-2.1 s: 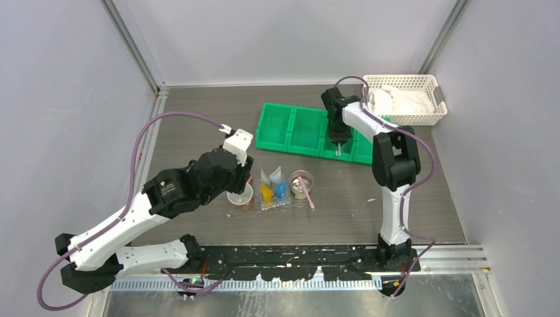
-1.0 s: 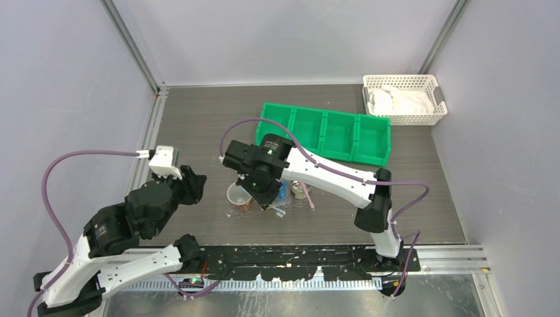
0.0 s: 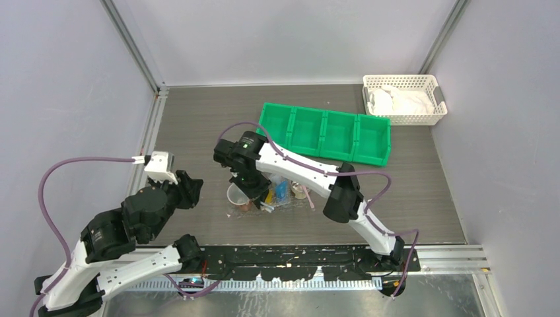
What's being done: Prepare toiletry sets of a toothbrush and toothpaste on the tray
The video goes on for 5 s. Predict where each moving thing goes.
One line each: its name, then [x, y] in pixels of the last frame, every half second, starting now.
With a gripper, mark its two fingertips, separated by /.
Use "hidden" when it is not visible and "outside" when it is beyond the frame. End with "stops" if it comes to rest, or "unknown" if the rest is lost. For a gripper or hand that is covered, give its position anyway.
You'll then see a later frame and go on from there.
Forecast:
green four-compartment bin: [324, 134] [324, 134] [324, 134] [324, 134] [323, 134] [309, 131] [296, 133] stops
robot's left gripper: [192, 178]/[203, 179] [195, 179]/[205, 180] [198, 177]/[211, 179] [201, 164]/[232, 168] [192, 160]/[220, 155] [194, 177]/[221, 171] [195, 180]/[220, 173] [201, 198]/[221, 183] [209, 205]/[217, 196] [215, 201]/[224, 195] [205, 168]/[219, 167]
robot's right gripper: [259, 207]/[261, 205] [246, 213]/[261, 201] [242, 180]/[263, 171] [306, 125]/[329, 128] [313, 129]/[326, 131] [304, 131]/[311, 131] [288, 138]/[309, 136] [315, 114]/[343, 117] [319, 133]/[345, 135] [315, 140]/[341, 141] [314, 140]/[339, 141]

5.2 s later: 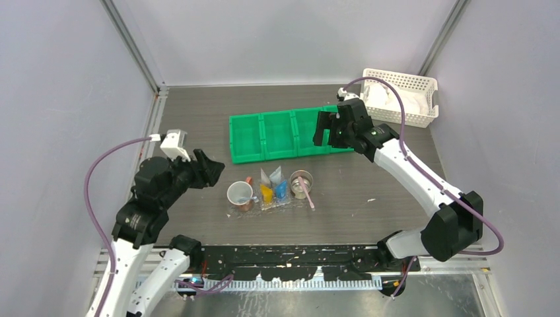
robot's left gripper: [209, 163]/[224, 163] [239, 152]/[254, 157] [258, 181]/[272, 192] [266, 223]/[281, 235] [253, 232]/[269, 237] [242, 234]/[258, 234] [238, 228]/[255, 226] [237, 226]/[254, 226] [233, 226]/[248, 225] [239, 214]/[254, 214] [238, 213]/[253, 213]

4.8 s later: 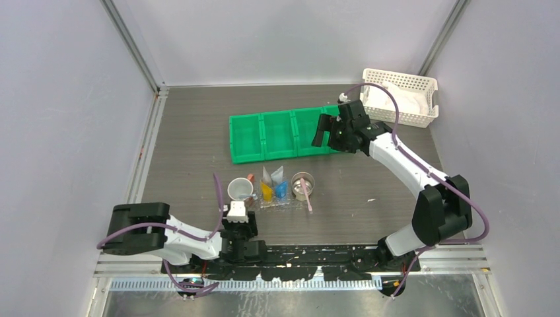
metal cup: [303, 186] [303, 186] [303, 186] [303, 186] [303, 186] [303, 186] [303, 186] [303, 177] [301, 171] stops
pink toothbrush: [306, 195] [306, 195] [306, 195] [306, 195] [306, 195] [306, 195] [305, 195] [305, 187] [304, 180] stops
robot's left gripper: [237, 213]/[253, 213] [237, 212]/[253, 213] [237, 211]/[253, 211] [237, 211]/[253, 211] [237, 211]/[253, 211] [237, 211]/[253, 211] [237, 211]/[253, 211] [237, 209]/[253, 209] [238, 206]/[253, 204] [240, 204]/[255, 202] [246, 224]/[261, 225]
robot's right gripper: [314, 144]/[337, 148] [316, 147]/[339, 152] [318, 182]/[343, 183] [326, 195]/[351, 199] [310, 223]/[335, 220] [295, 230]/[320, 222] [291, 224]/[316, 218] [291, 209]/[316, 206] [290, 203]/[315, 201] [290, 203]/[315, 201] [282, 234]/[307, 224]

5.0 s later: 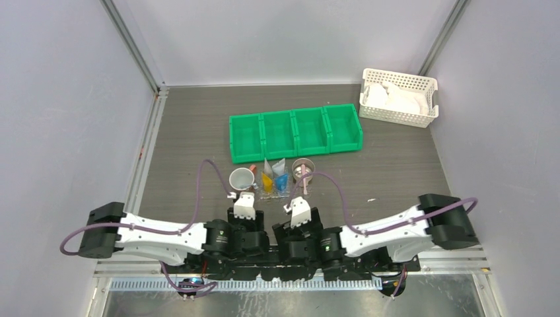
green four-compartment bin: [296, 133] [296, 133] [296, 133] [296, 133] [289, 132] [278, 124] [272, 109] stops
robot's left gripper: [247, 223]/[263, 225] [240, 170]/[262, 171] [215, 143]/[235, 138] [211, 149]/[229, 143] [209, 157]/[225, 151] [205, 160]/[221, 153] [207, 159]/[223, 152] [206, 158]/[225, 152] [190, 161]/[215, 156] [193, 170]/[218, 168] [198, 162]/[222, 161]
robot's right gripper: [280, 233]/[305, 222] [301, 149]/[331, 148] [319, 133]/[344, 136] [312, 141]/[335, 141] [313, 140]/[325, 140] [302, 127]/[311, 128] [295, 117]/[304, 118] [296, 122]/[317, 122] [340, 118]/[366, 123] [363, 146]/[388, 154] [374, 151]/[398, 161]

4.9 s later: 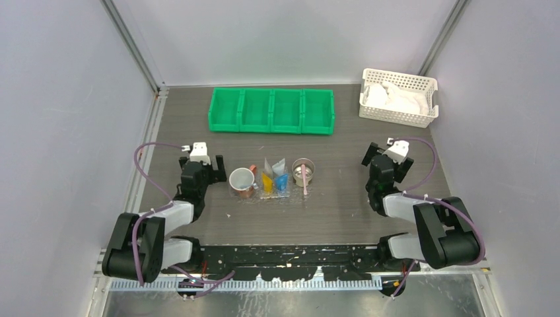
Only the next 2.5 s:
robot's left gripper: [198, 165]/[222, 164] [199, 161]/[223, 161] [188, 157]/[213, 156] [195, 153]/[218, 152] stops

